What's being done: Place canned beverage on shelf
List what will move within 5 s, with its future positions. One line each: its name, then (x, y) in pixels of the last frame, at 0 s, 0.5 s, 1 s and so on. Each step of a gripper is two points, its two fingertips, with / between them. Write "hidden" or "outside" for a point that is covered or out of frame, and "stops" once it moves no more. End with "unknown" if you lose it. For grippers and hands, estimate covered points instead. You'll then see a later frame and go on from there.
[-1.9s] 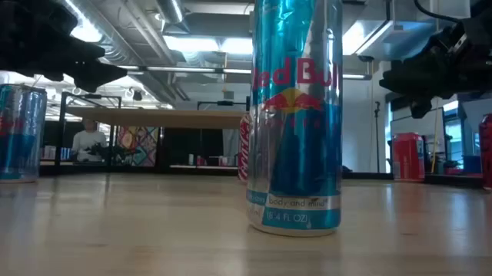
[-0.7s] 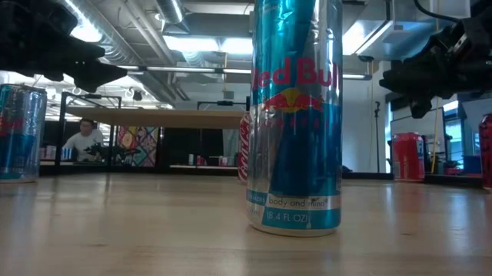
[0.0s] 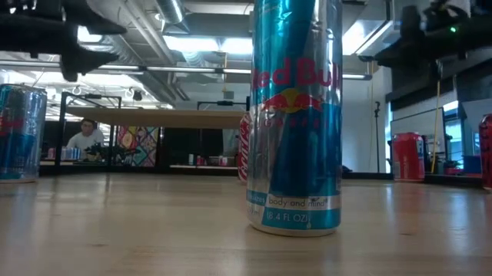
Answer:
robot's left gripper: (118, 56)/(125, 34) (116, 58)/(125, 37) (117, 58)/(125, 36) (122, 50)/(126, 26) (117, 41)/(119, 14) (110, 39)/(114, 12) (110, 39)/(114, 12) (109, 41)/(114, 14) (115, 48)/(120, 21) stops
robot's right gripper: (372, 62)/(375, 65) (359, 70)/(362, 71) (311, 82)/(317, 86) (285, 102)/(298, 109) (280, 101)/(294, 108) (274, 111)/(288, 119) (276, 111)/(290, 118) (316, 66)/(327, 75) (400, 44)/(409, 57) (444, 87)/(450, 94) (489, 118)/(490, 118)

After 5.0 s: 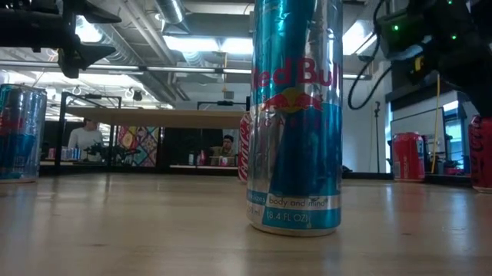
red Coca-Cola can with black lettering: (490, 153) (490, 153) (457, 141) (364, 94) hidden hidden (357, 126) (347, 141) (337, 146) stops
robot's left gripper: (116, 47)/(120, 20) (116, 47)/(120, 20) (118, 39)/(120, 15) (132, 15)/outside (147, 4)/outside (173, 14)/outside (174, 12)/outside (172, 7)/outside (171, 5)/outside stops
robot's right gripper: (489, 118)/(490, 118) outside (454, 111)/(452, 115) (349, 61)/(347, 67) (304, 43)/(302, 49) (324, 38)/(313, 48) (360, 84)/(338, 89) (362, 114)/(333, 114) (355, 53)/(319, 68) (349, 47)/(344, 73) (345, 89)/(345, 109)

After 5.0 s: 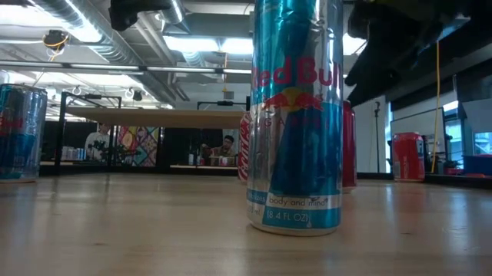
red Coca-Cola can with black lettering: (337, 146) (337, 146) (337, 146) hidden hidden (231, 61) (231, 82) (231, 90) stops
robot's left gripper: (170, 5)/outside (170, 5)/outside (171, 6)/outside outside outside (156, 6)/outside (157, 11)/outside (158, 13)/outside (158, 14)/outside (158, 16)/outside (157, 20)/outside
robot's right gripper: (345, 89)/(345, 109) (319, 111)/(326, 124) (316, 118)/(319, 127) (289, 25)/(291, 46) (237, 1)/(246, 17) (223, 49)/(230, 59) (223, 70)/(229, 77) (224, 76)/(230, 84) (229, 65)/(237, 72) (269, 86)/(274, 95) (280, 118)/(287, 123)

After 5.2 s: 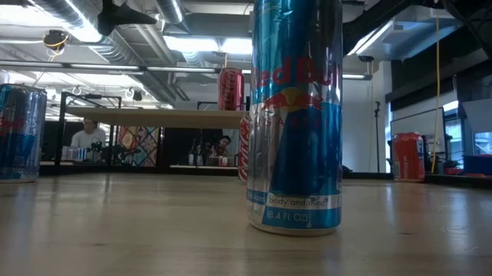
red Coca-Cola can with black lettering: hidden hidden hidden hidden hidden hidden hidden (228, 56) (229, 72) (230, 83) (230, 83)
robot's right gripper: (279, 125)/(287, 130) (275, 132)/(287, 137) (277, 129)/(288, 132) (273, 130)/(286, 133) (277, 144)/(290, 145) (282, 135)/(288, 137) (284, 58)/(281, 69) (238, 20)/(241, 30) (223, 58)/(228, 64) (222, 67)/(228, 73) (220, 65)/(227, 71)

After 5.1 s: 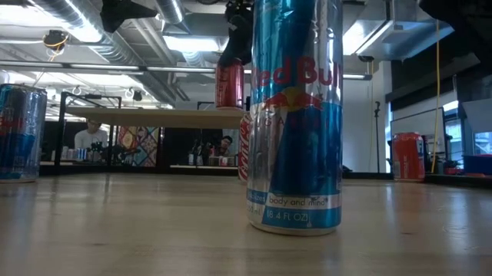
robot's left gripper: (157, 13)/outside (163, 9)/outside (206, 15)/outside (252, 48)/(270, 30) (258, 111)/(281, 101) (258, 106)/(280, 94) (253, 114)/(273, 105) (254, 121)/(274, 110) (263, 132)/(283, 122) (264, 133)/(284, 126) (262, 133)/(281, 126)
robot's right gripper: (220, 62)/(227, 68) (254, 15)/(259, 31) (312, 3)/(307, 24) outside/(344, 25) outside/(348, 28) (365, 4)/(350, 31) stops

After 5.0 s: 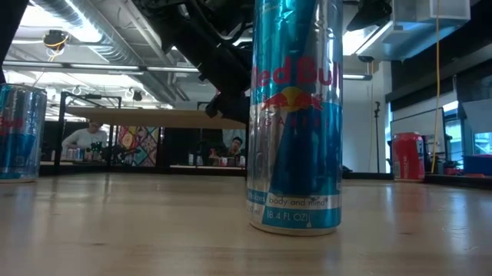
red Coca-Cola can with white lettering: hidden hidden hidden (190, 40) (189, 69) (196, 84) (201, 89) stops
robot's left gripper: (262, 133)/(281, 126) (260, 104)/(279, 90) (224, 35)/(239, 12) (183, 30)/(197, 15) (180, 52)/(195, 46) (196, 74)/(211, 67) (195, 77)/(213, 69) (192, 71)/(213, 61) (196, 5)/outside outside outside
robot's right gripper: (363, 4)/(349, 31) (363, 4)/(349, 30) (363, 3)/(349, 30) (359, 0)/(345, 28) (342, 5)/(339, 29) (343, 6)/(341, 31) (343, 6)/(341, 31) (343, 6)/(341, 31) (344, 5)/(341, 30) stops

